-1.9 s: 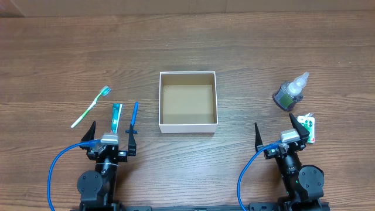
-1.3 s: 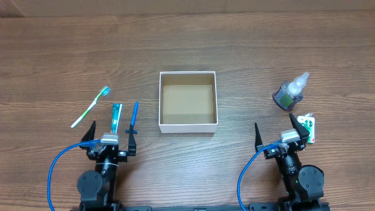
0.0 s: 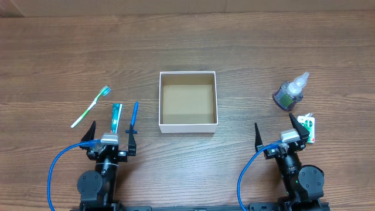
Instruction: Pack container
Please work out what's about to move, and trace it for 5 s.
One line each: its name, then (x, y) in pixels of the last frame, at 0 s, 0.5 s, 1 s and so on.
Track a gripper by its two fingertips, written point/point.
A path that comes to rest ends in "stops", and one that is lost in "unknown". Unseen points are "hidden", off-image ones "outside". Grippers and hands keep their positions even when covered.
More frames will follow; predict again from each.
clear soap pump bottle: (291, 93) (291, 93) (291, 93) (291, 93) (291, 93) (291, 93) (291, 93) (291, 93) (291, 93) (287, 94) (283, 98)
robot's left gripper: (97, 122)/(130, 125) (97, 123)/(130, 124) (85, 121)/(121, 122) (84, 117)/(121, 115) stops
robot's right gripper: (256, 124)/(288, 115) (254, 124)/(285, 115) (261, 119)/(292, 114) (253, 89)/(285, 90) (301, 62)/(327, 81) (294, 68)/(316, 88) (296, 72)/(317, 88) (285, 75)/(307, 89) (290, 76)/(304, 85) (295, 79)/(301, 82) (295, 81)/(300, 84)

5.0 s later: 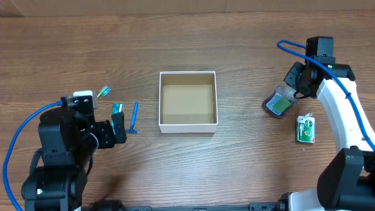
clear soap pump bottle: (283, 98) (272, 95) (210, 92) (179, 88) (176, 89) stops
robot's right gripper: (295, 81)/(300, 84) (277, 64)/(283, 65) (192, 70)/(198, 69) (177, 69)/(183, 68) (170, 70)/(190, 66) (166, 72)/(195, 66) (260, 46)/(290, 63) (310, 91)/(327, 116) (298, 108)/(315, 130) (298, 116)/(319, 135) (291, 124)/(315, 141)

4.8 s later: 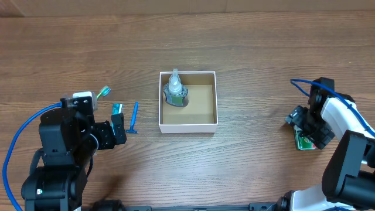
green soap packet: (305, 136) (301, 136) (299, 135) (296, 125) (267, 100) (215, 82) (204, 92) (200, 98) stops
robot's left gripper: (87, 120)/(122, 116) (87, 120)/(122, 116) (87, 120)/(122, 115) (87, 119)/(122, 115) (86, 117)/(121, 113) (86, 117)/(121, 113) (87, 120)/(122, 116) (87, 121)/(122, 117) (96, 121)/(127, 115) (103, 125)/(131, 119) (100, 121)/(128, 116)
robot's right gripper: (294, 126)/(317, 144) (286, 129)/(312, 143) (293, 132)/(304, 138) (291, 130)/(303, 136) (269, 75)/(282, 79) (205, 78)/(218, 78) (196, 87)/(214, 87) (212, 78)/(237, 82) (288, 72)/(316, 91) (287, 75)/(316, 92) (285, 78)/(316, 92)

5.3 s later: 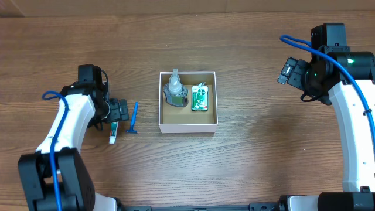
teal toothpaste tube: (115, 123) (115, 123) (114, 123) (114, 123) (122, 79) (178, 84) (183, 107) hidden hidden hidden hidden
robot's left gripper: (96, 122)/(124, 116) (102, 124)/(127, 119) (112, 123)/(117, 121) (114, 122)/(115, 121) (115, 76)/(115, 76) (197, 82)/(197, 82) (185, 98)/(192, 105) (174, 75)/(191, 88) (111, 89)/(136, 89) (120, 111)/(146, 110) (124, 115)/(147, 114)
robot's right gripper: (285, 78)/(316, 92) (285, 78)/(316, 93) (285, 78)/(316, 93) (285, 78)/(316, 93) (285, 79)/(316, 93) (301, 78)/(329, 97) (300, 78)/(328, 97) stops

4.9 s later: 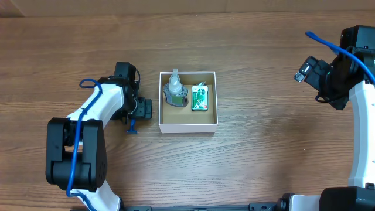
blue razor: (133, 118) (133, 118) (134, 117) (133, 99) (154, 76) (184, 106) (189, 114) stops
robot's left gripper: (123, 116)/(147, 115) (124, 116)/(147, 115) (134, 116)/(135, 116) (133, 101)/(134, 101) (181, 86)/(182, 86) (188, 101)/(196, 108) (165, 75)/(194, 91) (59, 84)/(92, 74) (75, 106)/(103, 99) (84, 109)/(106, 105) (96, 109)/(96, 109)

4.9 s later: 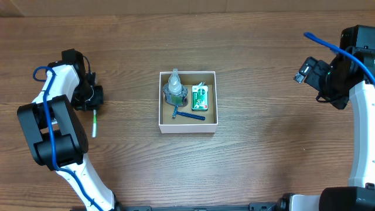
green and white toothbrush: (95, 111) (100, 95) (104, 79) (179, 94) (190, 108) (192, 117) stops
robot's left gripper: (95, 109)/(97, 108) (96, 109)/(96, 109) (99, 79)/(99, 78) (182, 90)/(182, 90) (188, 99)/(194, 104) (176, 75)/(202, 97) (63, 67)/(104, 65) (61, 83)/(101, 80) (71, 142)/(112, 140) (85, 154)/(122, 153) (85, 155)/(122, 154)
robot's right gripper: (298, 78)/(326, 96) (298, 78)/(326, 96) (298, 78)/(326, 96) (298, 78)/(326, 96) (298, 78)/(326, 97) (297, 77)/(325, 95) (265, 40)/(295, 51) (267, 60)/(298, 70) (284, 100)/(315, 112) (285, 109)/(316, 121) (285, 104)/(318, 114)

